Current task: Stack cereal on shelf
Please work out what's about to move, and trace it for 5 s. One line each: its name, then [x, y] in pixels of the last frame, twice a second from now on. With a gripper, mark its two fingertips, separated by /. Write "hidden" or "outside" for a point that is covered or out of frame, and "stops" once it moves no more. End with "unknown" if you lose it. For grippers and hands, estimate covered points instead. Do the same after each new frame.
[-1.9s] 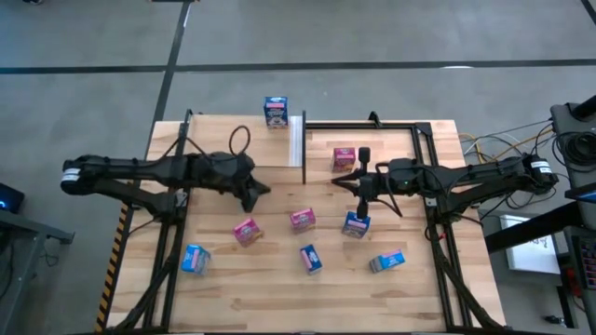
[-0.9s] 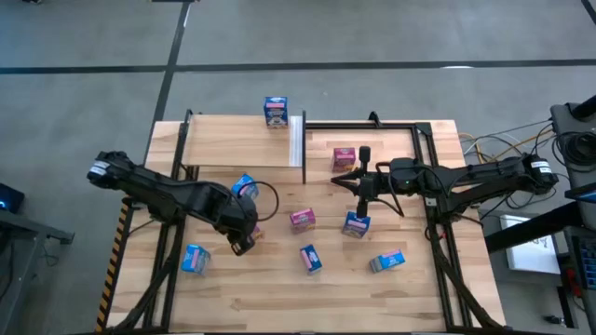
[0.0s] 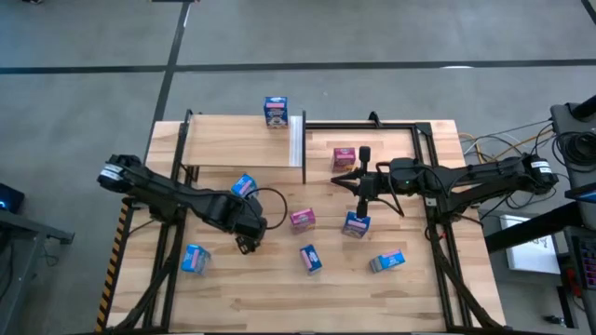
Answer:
pink cereal box: [248, 232] [248, 232] [248, 232] [248, 232] [248, 232] [251, 232] [256, 212] [251, 162] [239, 124] [236, 118] [239, 115]
robot's left gripper: [241, 219]/[248, 233] [244, 219]/[252, 233] [242, 220]/[251, 235] [244, 222]/[251, 234] [241, 226]/[246, 236] [242, 232]/[245, 239] [247, 203]/[246, 212] [243, 145]/[242, 155] [232, 118]/[232, 126] [231, 114]/[230, 122] [233, 111]/[232, 119]

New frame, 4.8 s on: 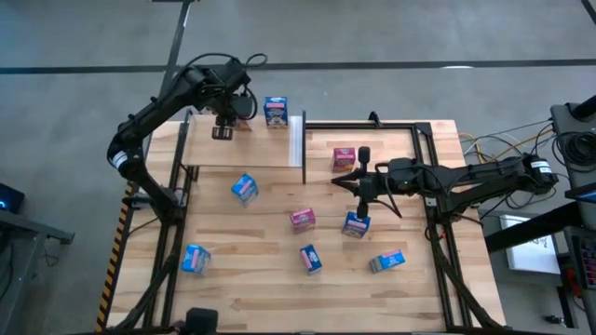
robot's left gripper: [234, 112]/[233, 119] [234, 113]/[234, 120] [234, 113]/[234, 120] [235, 108]/[234, 119] [235, 107]/[235, 119] [235, 107]/[235, 119] [236, 105]/[236, 119] [234, 101]/[234, 117] [232, 99]/[232, 114] [230, 99]/[232, 114] [240, 135]/[247, 148]

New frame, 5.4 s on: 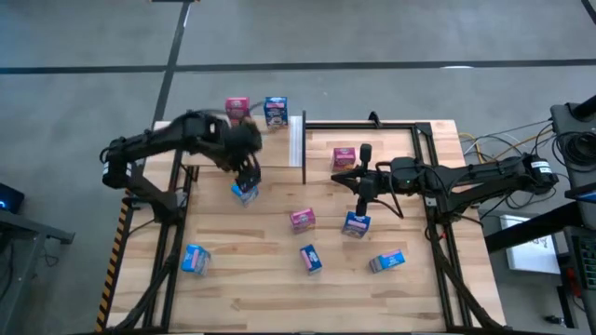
light blue cereal box: [245, 189] [245, 189] hidden [245, 189] [245, 189] hidden hidden hidden hidden hidden [251, 202]
robot's left gripper: [242, 166]/[251, 178] [240, 210]/[249, 223] [238, 196]/[247, 209] [230, 190]/[244, 201] [236, 179]/[250, 190] [236, 178]/[249, 189] [237, 179]/[250, 190] [237, 180]/[248, 190] [239, 181]/[249, 190] [241, 183]/[248, 190] [251, 203]/[254, 212]

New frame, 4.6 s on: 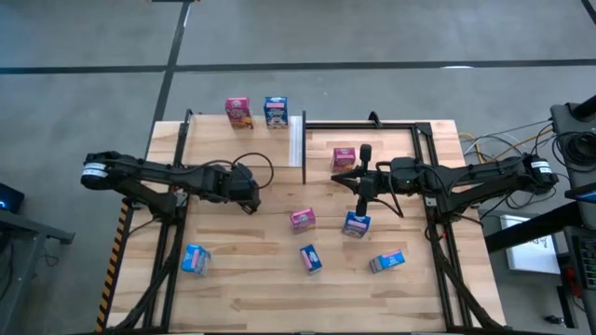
light blue cereal box: hidden [250, 199] [247, 189] hidden hidden [206, 115] stops
robot's left gripper: [241, 185]/[248, 191] [252, 202]/[254, 212] [234, 163]/[235, 175] [212, 133]/[216, 144] [200, 117]/[202, 129] [199, 112]/[200, 123] [203, 111]/[204, 121] [205, 111]/[207, 121] [206, 114]/[207, 124] [204, 111]/[205, 123] [204, 106]/[205, 119]

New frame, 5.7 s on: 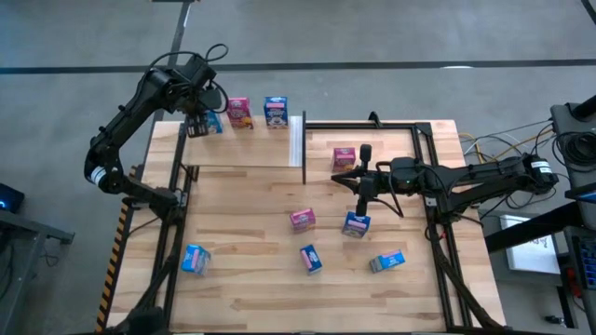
robot's left gripper: [202, 106]/[203, 116] [201, 105]/[203, 115] [213, 130]/[215, 136] [207, 131]/[207, 131] [206, 128]/[206, 128] [208, 126]/[208, 126] [204, 125]/[204, 125] [210, 127]/[210, 127] [212, 125]/[212, 125] [210, 127]/[210, 127] [209, 122]/[209, 122]

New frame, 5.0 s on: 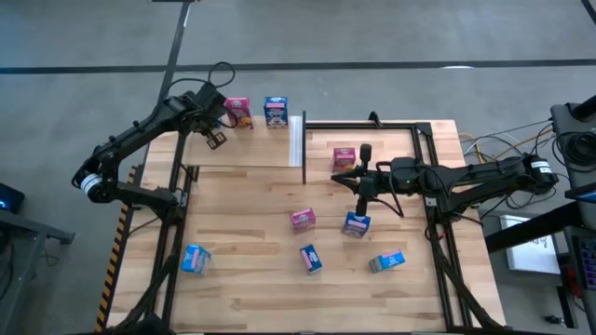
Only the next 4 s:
robot's left gripper: [209, 122]/[209, 122] [209, 122]/[209, 122] [219, 132]/[219, 132] [237, 141]/[237, 141] [239, 147]/[239, 147] [232, 147]/[232, 147] stops
robot's right gripper: [330, 178]/[330, 178] [330, 178]/[330, 178] [330, 178]/[330, 178] [330, 174]/[330, 174] [331, 156]/[331, 156] [341, 150]/[341, 150] [340, 157]/[342, 149] [341, 163]/[342, 145] [342, 163]/[343, 147]

